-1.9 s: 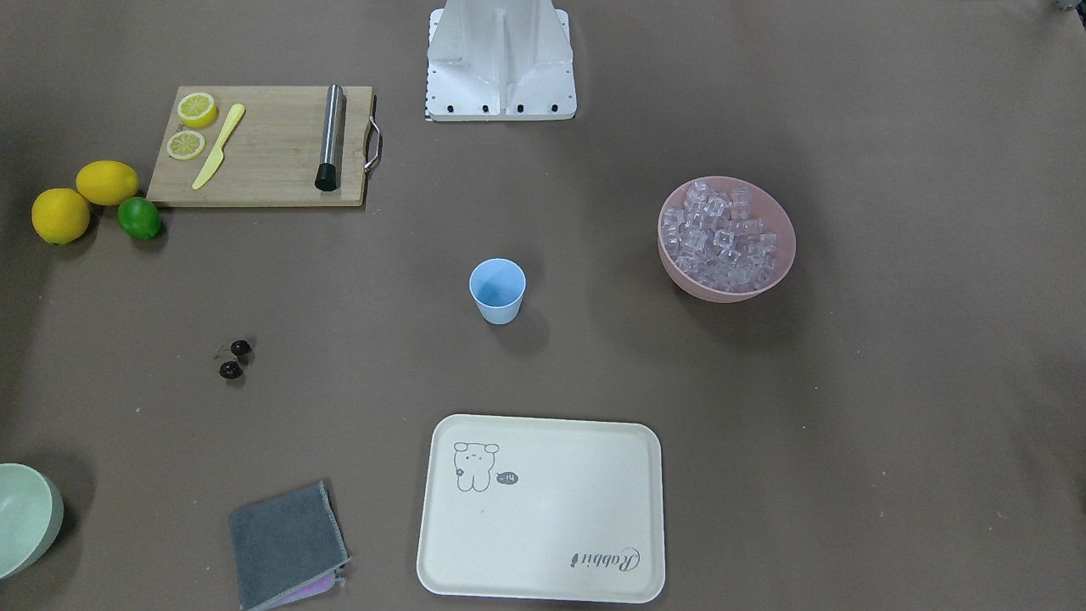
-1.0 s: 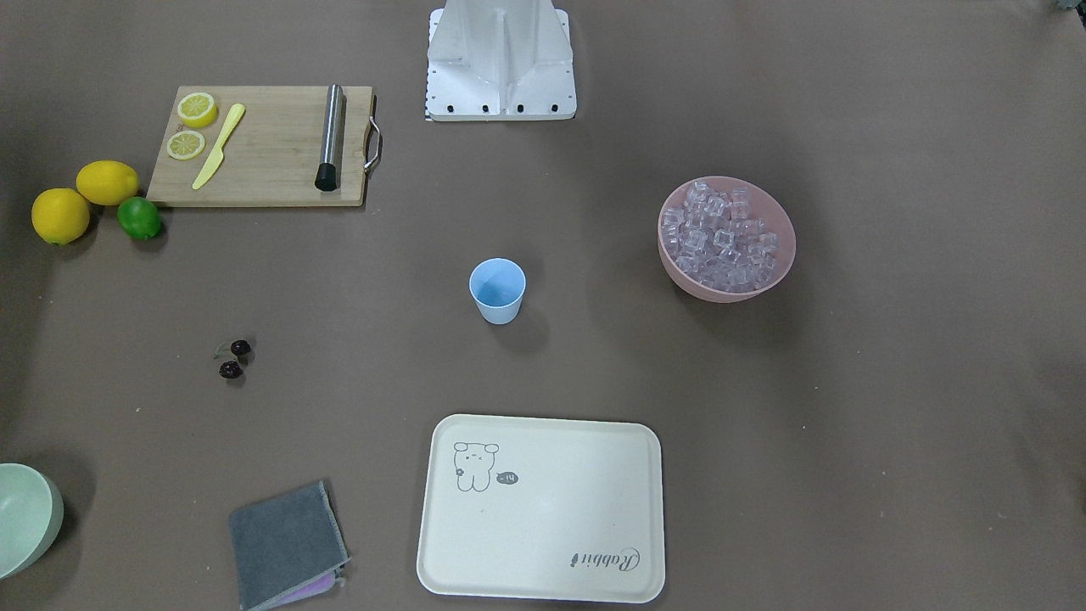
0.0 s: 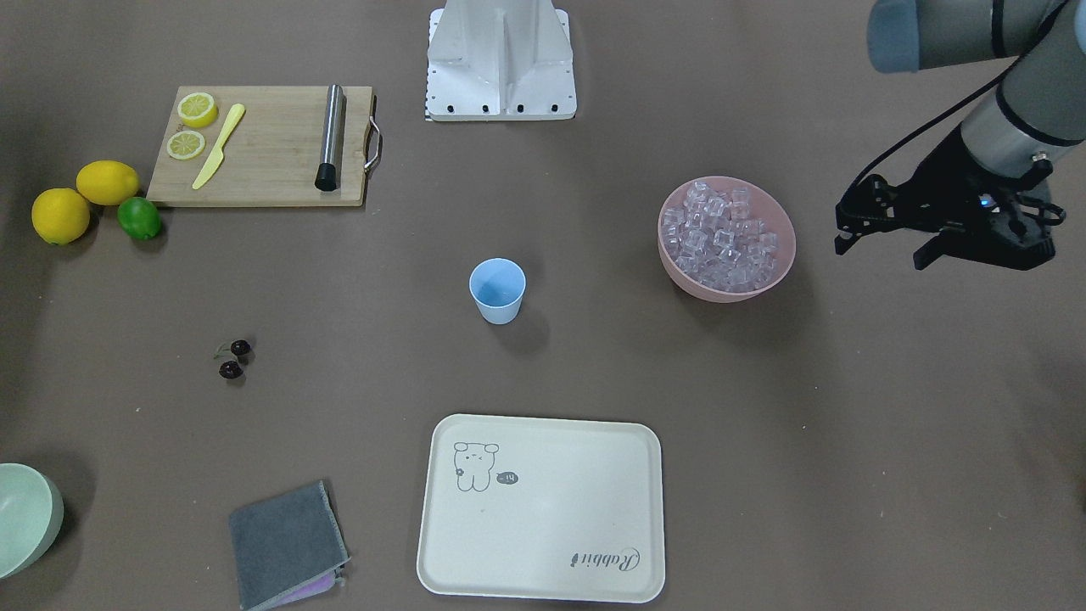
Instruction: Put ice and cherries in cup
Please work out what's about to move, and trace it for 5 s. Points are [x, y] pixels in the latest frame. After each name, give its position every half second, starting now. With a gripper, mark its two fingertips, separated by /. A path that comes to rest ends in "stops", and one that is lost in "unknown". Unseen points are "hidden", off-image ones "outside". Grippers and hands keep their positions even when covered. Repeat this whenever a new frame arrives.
clear ice cube: [721, 239] [721, 239] [721, 239] [721, 239] [720, 238] [716, 236] [713, 233] [710, 231] [659, 241] [601, 254] [550, 267]
robot's left gripper: [917, 263]/[844, 249] [852, 256]/[781, 247] [780, 241]/[716, 236] [745, 235]/[686, 233] [749, 238]/[693, 235] [736, 234]/[682, 231] [725, 235]/[688, 233] [720, 235]/[692, 233] [713, 239]/[683, 236] [637, 245]/[603, 240] [550, 287]/[517, 283]

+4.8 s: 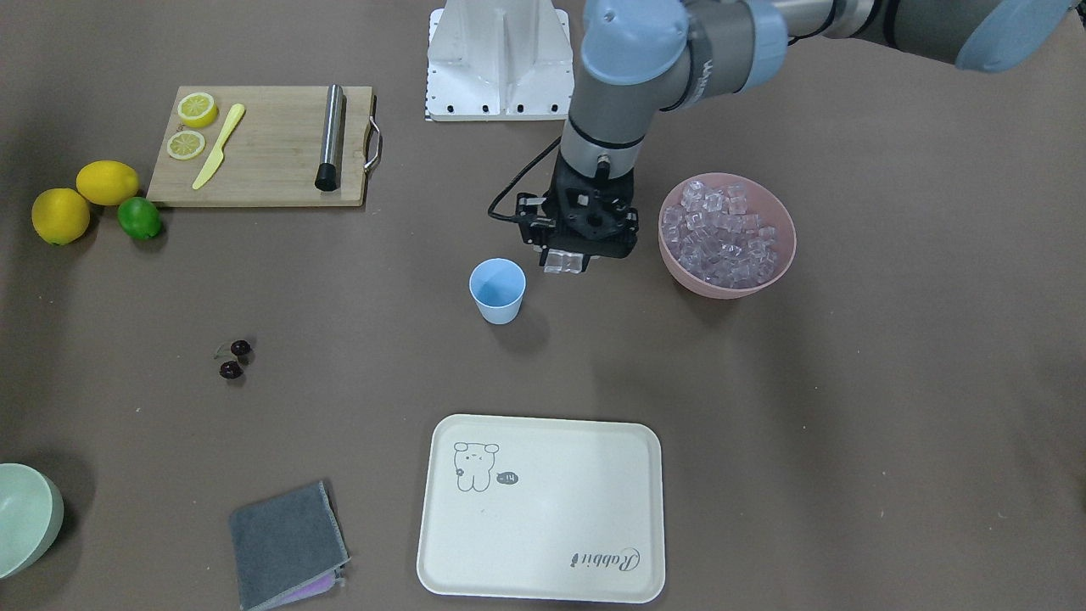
clear ice cube: [563, 261] [526, 275] [492, 288] [490, 277] [493, 278] [496, 285] stops
robot's left gripper: [575, 272]/[541, 268] [527, 300]/[495, 295] [512, 296]/[481, 290] [507, 289]/[475, 282] [510, 288]/[477, 281] [566, 277]/[506, 266] [731, 238]/[672, 237] [762, 215]/[709, 225] [748, 206]/[697, 215] [736, 204]/[692, 211] [722, 207]/[697, 211]

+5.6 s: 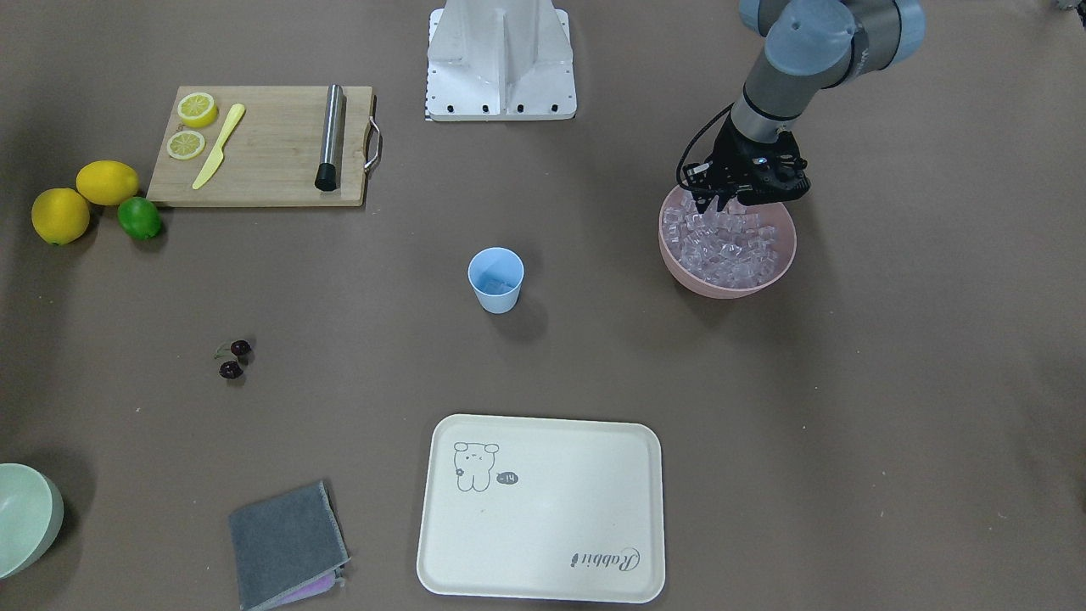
clear ice cube: [711, 205] [670, 219] [588, 246] [506, 274] [502, 277] [498, 279] stops
robot's left gripper: [716, 209]/[701, 210] [700, 223]/[684, 222] [570, 258]/[552, 257] [515, 279]/[497, 279] [511, 281]/[494, 280] [526, 285]/[476, 283] [623, 293]/[556, 297] [810, 304]/[745, 311] [859, 298]/[794, 300] stops
robot's right gripper: outside outside outside outside outside outside outside [62, 296]/outside [250, 319]/[184, 340] [288, 335]/[226, 355] [282, 340]/[220, 361]

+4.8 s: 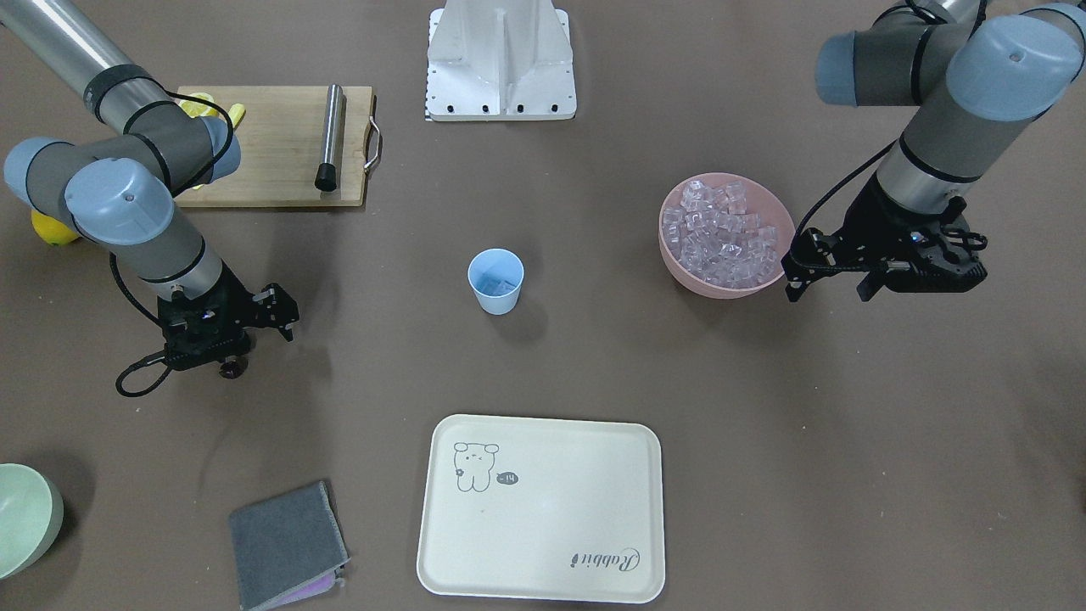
pair of dark cherries: [234, 358] [240, 358] [248, 358] [256, 358] [258, 358] [259, 358] [260, 358] [260, 358] [264, 353] [280, 336] [391, 292]
robot's left gripper: [859, 296]/[793, 297] [859, 297]/[793, 297] [851, 299]/[786, 298] [846, 300]/[781, 299] [846, 300]/[781, 300] [846, 300]/[782, 300] [846, 300]/[781, 300] [845, 298]/[781, 299] [844, 298]/[780, 299] stops
robot's right gripper: [285, 340]/[222, 360] [280, 341]/[223, 361] [260, 356]/[249, 359] [254, 358]/[254, 358] [258, 357]/[252, 359] [276, 344]/[224, 362] [273, 341]/[217, 359] [256, 353]/[242, 357] [250, 354]/[248, 355] [273, 334]/[271, 335] [384, 291]/[381, 292]

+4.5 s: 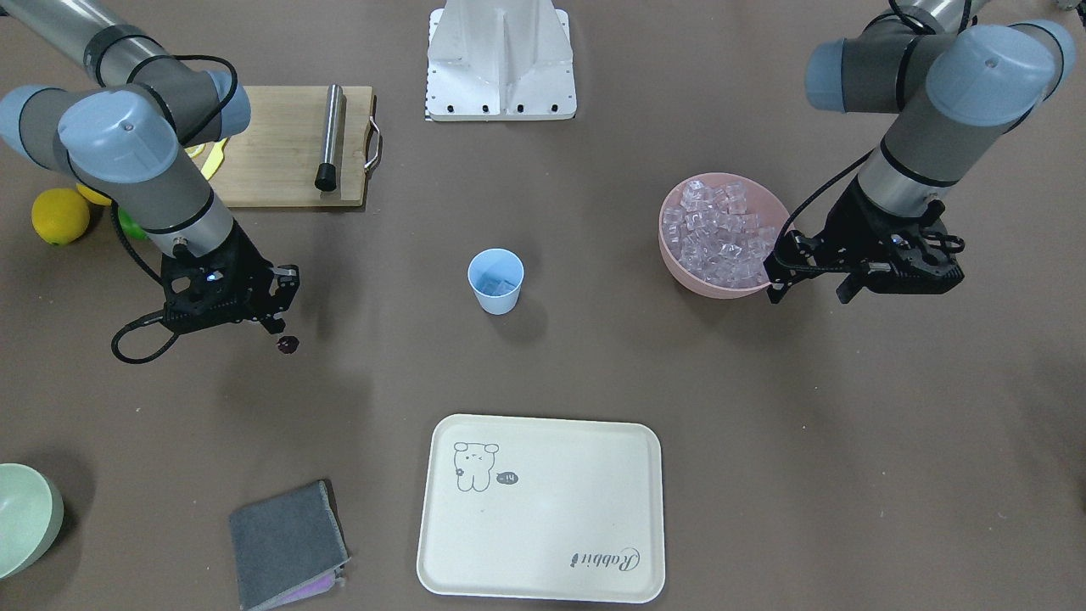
pair of dark cherries: [282, 334] [400, 288] [453, 264] [499, 243] [497, 263] [494, 283] stops
robot's left gripper: [838, 299]/[775, 299] [836, 299]/[772, 299] [831, 301]/[768, 301] [831, 302]/[768, 302] [831, 306]/[769, 306] [828, 306]/[766, 307] [827, 305]/[765, 306] [874, 306]/[810, 307] [1083, 296]/[1007, 293] outside outside
robot's right gripper: [278, 331]/[276, 332] [395, 287]/[392, 287] [484, 244]/[482, 244] [499, 238]/[497, 239] [499, 250]/[497, 250] [501, 254]/[490, 256] [509, 261]/[468, 266] [299, 333]/[239, 345] outside outside outside

